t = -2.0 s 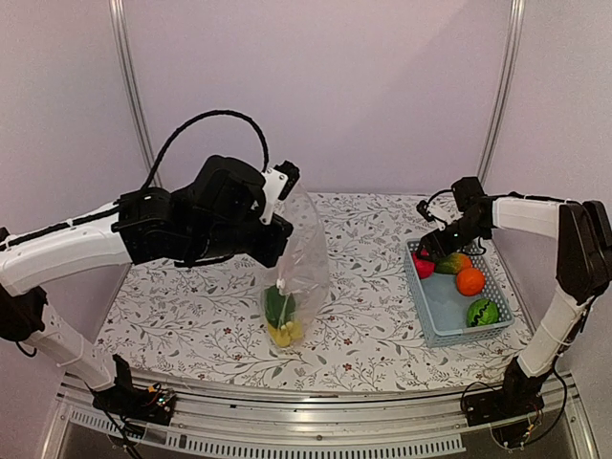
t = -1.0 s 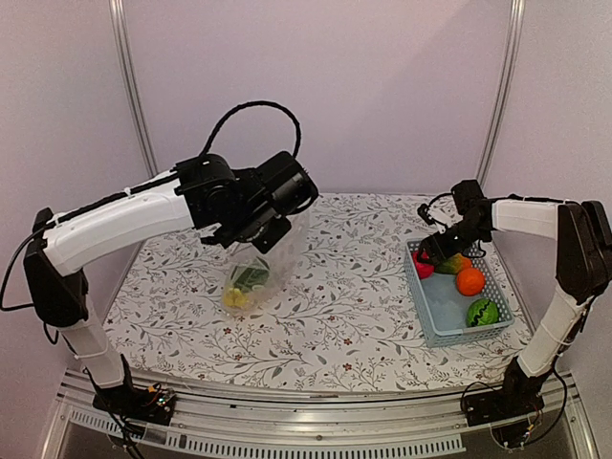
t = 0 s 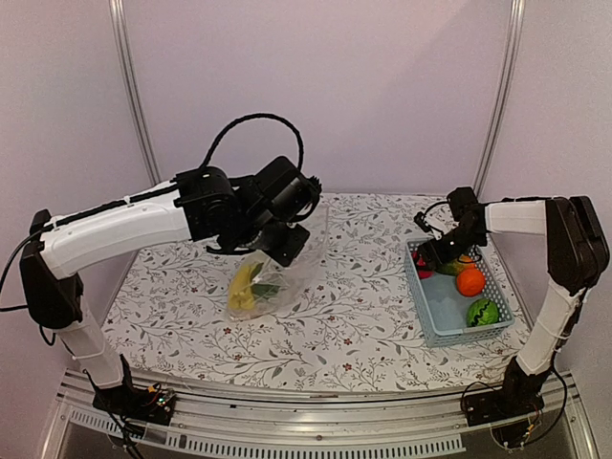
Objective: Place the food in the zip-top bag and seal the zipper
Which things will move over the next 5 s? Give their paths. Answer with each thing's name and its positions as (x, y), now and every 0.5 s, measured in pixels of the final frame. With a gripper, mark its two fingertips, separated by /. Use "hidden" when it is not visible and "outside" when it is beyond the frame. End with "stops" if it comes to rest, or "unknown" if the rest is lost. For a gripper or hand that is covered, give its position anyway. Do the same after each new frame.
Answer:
clear zip-top bag: (280, 265) (285, 264) (293, 263) (299, 261) (303, 261) (308, 262) (306, 263) (304, 264) (300, 264) (281, 250) (282, 267)
red apple: (422, 265) (425, 257) (425, 213) (402, 180) (369, 180) (340, 203) (330, 210) (321, 225) (308, 268) (280, 291) (273, 297)
yellow bananas: (243, 287) (248, 288) (256, 292) (263, 293) (268, 295) (278, 302) (276, 302) (274, 306) (271, 309) (261, 303) (244, 291)
dark green vegetable: (263, 287) (270, 287) (280, 287) (288, 287) (292, 287) (299, 288) (297, 289) (294, 293) (288, 296) (280, 280) (267, 284)
robot's left gripper: (290, 238)/(290, 238) (294, 240)/(294, 240) (297, 239)/(297, 239) (302, 234)/(302, 234) (303, 234)/(303, 234) (299, 231)/(299, 231) (300, 233)/(300, 233) (296, 232)/(296, 232) (294, 236)/(294, 236) (256, 216)/(256, 216) (282, 238)/(282, 238)
robot's right gripper: (415, 265)/(432, 258) (419, 263)/(435, 255) (426, 224)/(441, 214) (401, 179)/(410, 162) (368, 183)/(371, 168) (343, 210)/(343, 195) (330, 215)/(330, 204) (324, 222)/(332, 207) (316, 241)/(328, 214) (391, 197)/(407, 173) (438, 229)/(459, 217)

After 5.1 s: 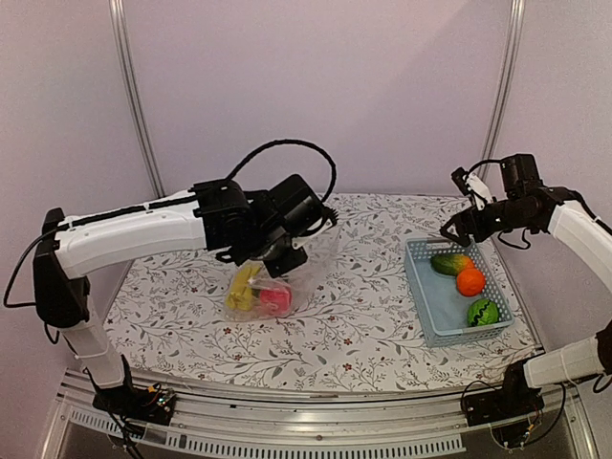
clear zip-top bag: (285, 273) (302, 272) (303, 270) (303, 268) (303, 268) (303, 268) (302, 267) (309, 264) (320, 262) (325, 261) (327, 261)
red apple: (274, 299) (292, 298) (294, 298) (296, 298) (296, 297) (296, 297) (296, 296) (304, 294) (316, 293) (323, 293) (324, 293)
orange: (470, 281) (470, 281) (470, 282) (470, 282) (470, 282) (468, 271) (459, 237) (440, 204) (403, 200) (367, 219) (358, 226)
yellow bananas: (242, 289) (255, 290) (257, 290) (258, 290) (258, 290) (258, 290) (258, 289) (267, 289) (280, 290) (287, 291) (289, 291)
dark green vegetable: (265, 287) (278, 280) (282, 281) (285, 283) (287, 283) (287, 283) (287, 282) (291, 283) (301, 282) (307, 282) (309, 282)
robot's left gripper: (287, 245)/(287, 245) (314, 242)/(314, 242) (302, 248)/(302, 248) (302, 241)/(302, 241) (301, 240)/(301, 240) (300, 240)/(300, 240) (299, 240)/(299, 240) (308, 235)/(308, 235) (323, 230)/(323, 230) (328, 230)/(328, 230) (330, 229)/(330, 229)
robot's right gripper: (441, 232)/(463, 219) (459, 250)/(484, 235) (466, 272)/(489, 257) (466, 279)/(486, 265) (460, 284)/(481, 269) (461, 281)/(479, 268) (457, 243)/(475, 232) (436, 198)/(448, 186) (408, 197)/(410, 182) (366, 225)/(365, 207) (354, 230)/(357, 212)

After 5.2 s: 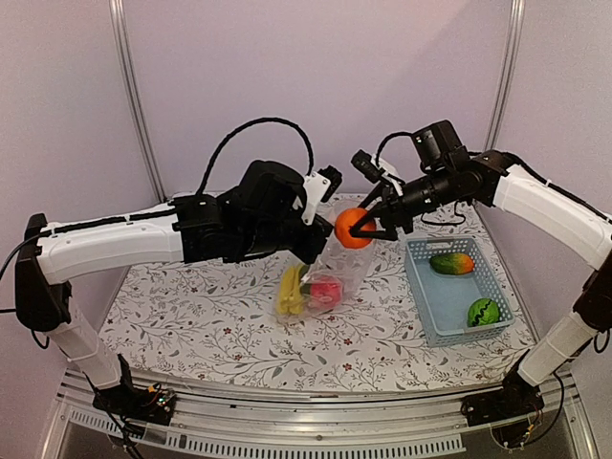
clear zip-top bag: (327, 261) (323, 262) (322, 262) (326, 270) (324, 269) (313, 254) (312, 250) (281, 230) (294, 256) stops
red apple: (325, 293) (320, 295) (314, 299) (312, 304) (311, 303) (306, 294) (306, 291) (277, 275) (279, 283) stops
orange: (355, 229) (338, 261) (334, 273) (336, 278) (334, 277) (323, 268) (321, 264) (294, 251) (300, 264) stops
yellow bananas: (290, 292) (285, 293) (288, 295) (293, 306) (298, 316) (289, 304) (288, 300) (260, 286) (255, 277) stops
dark green vegetable: (310, 282) (302, 278) (307, 284) (314, 292) (320, 298) (311, 290) (309, 287) (280, 269) (276, 271) stops
robot's left gripper: (330, 230)/(330, 230) (330, 232)/(330, 232) (324, 228)/(324, 228) (321, 233)/(321, 233) (307, 207)/(307, 207) (301, 207)/(301, 207) (302, 211)/(302, 211) (258, 186)/(258, 186) (296, 228)/(296, 228) (289, 223)/(289, 223) (295, 230)/(295, 230)
robot's right gripper: (351, 233)/(356, 215) (346, 235)/(357, 211) (357, 266)/(356, 235) (342, 284)/(340, 271) (337, 245)/(337, 244) (337, 257)/(335, 238) (401, 229)/(402, 209) (456, 241)/(463, 231) (462, 256)/(473, 247) (478, 284)/(493, 268) (484, 312)/(501, 294)

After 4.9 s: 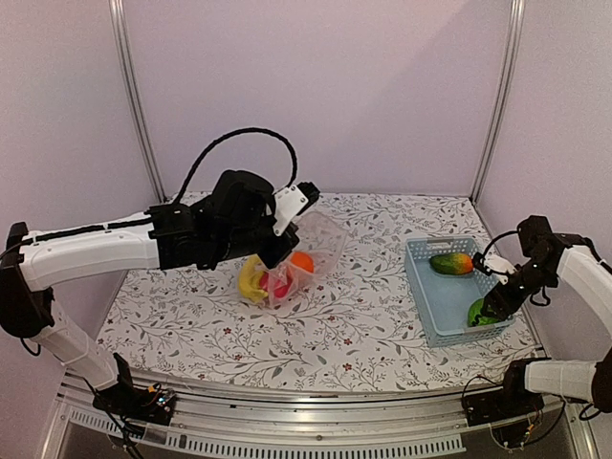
small striped watermelon: (483, 314) (483, 314) (480, 313) (478, 312) (467, 287) (419, 240) (349, 245) (321, 249) (309, 248) (307, 257) (307, 258)
robot's right gripper: (484, 313)/(500, 294) (483, 315)/(499, 298) (478, 319)/(494, 302) (473, 319)/(489, 303) (467, 294)/(482, 280) (421, 249)/(431, 229) (353, 257)/(355, 231) (325, 261)/(327, 232) (314, 248)/(321, 211) (324, 274)/(323, 239) (321, 285)/(318, 268)

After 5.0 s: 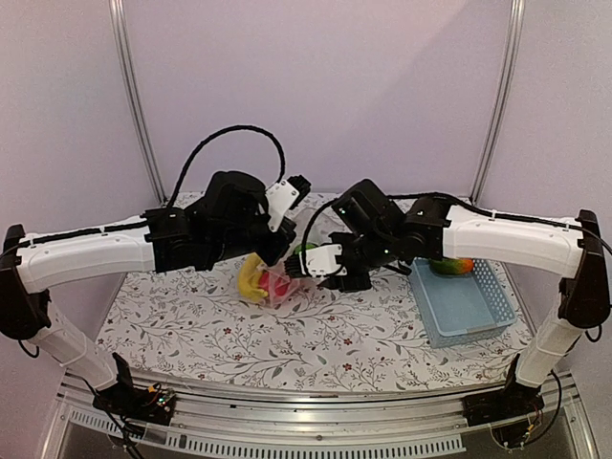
clear zip-top bag: (290, 255) (296, 256) (300, 253) stops
red apple: (274, 282) (286, 300) (291, 301) stops
orange: (296, 263) (313, 283) (316, 280) stops
small striped watermelon: (307, 258) (302, 258) (297, 257) (296, 257) (295, 257) (292, 260) (290, 261) (289, 262) (288, 263) (285, 271) (285, 272)
green and orange mango: (451, 264) (451, 264) (451, 264) (451, 264) (451, 264) (451, 264) (451, 264) (451, 264) (451, 265) (439, 224) (382, 192)
yellow bananas: (251, 279) (265, 306) stops
robot's left gripper: (292, 226)/(292, 226) (278, 206)/(278, 206) (280, 207)/(280, 207) (282, 209)/(282, 209) (282, 209)/(282, 209) (284, 211)/(284, 211) (284, 211)/(284, 211) (284, 211)/(284, 211) (284, 211)/(284, 211) (286, 214)/(286, 214) (288, 217)/(288, 217)
robot's right gripper: (321, 285)/(318, 268) (300, 237)/(300, 234) (332, 238)/(330, 210) (412, 210)/(418, 193) (439, 266)/(445, 250) (450, 263)/(454, 237) (458, 269)/(461, 244) (455, 275)/(459, 247) (454, 275)/(458, 256) (444, 240)/(449, 219) (386, 210)/(387, 186)

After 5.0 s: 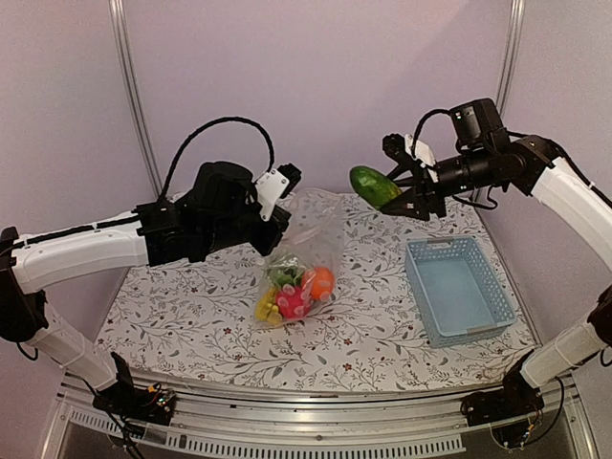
clear zip-top bag: (303, 256) (303, 257) (303, 258) (303, 258) (302, 261) (301, 266) (300, 273) (304, 271) stops
red apple: (293, 302) (293, 302) (293, 303) (292, 303) (292, 304) (291, 306) (288, 308) stops
orange: (318, 283) (319, 283) (319, 284) (319, 286) (321, 287) (321, 290) (320, 296) (321, 306) (322, 310) stops
small striped watermelon: (285, 273) (285, 273) (285, 273) (283, 275) (283, 275) (283, 276) (285, 279) (298, 281) (302, 283) stops
green and orange mango: (378, 190) (341, 179) (320, 180) (316, 260) (318, 265) (318, 270) (318, 275) (321, 278) stops
robot's left gripper: (288, 217)/(288, 217) (288, 217)/(288, 217) (289, 217)/(289, 217) (288, 216)/(288, 216) (289, 217)/(289, 217) (294, 221)/(294, 221) (283, 208)/(298, 222) (224, 214)/(248, 233) (250, 241)/(268, 259) (272, 242)/(279, 252) (278, 232)/(279, 233)
robot's right gripper: (382, 209)/(383, 186) (339, 190)/(337, 172) (320, 184)/(316, 167) (320, 214)/(317, 190) (334, 227)/(331, 190) (325, 261)/(319, 229) (315, 258)/(314, 258) (317, 249)/(317, 249) stops

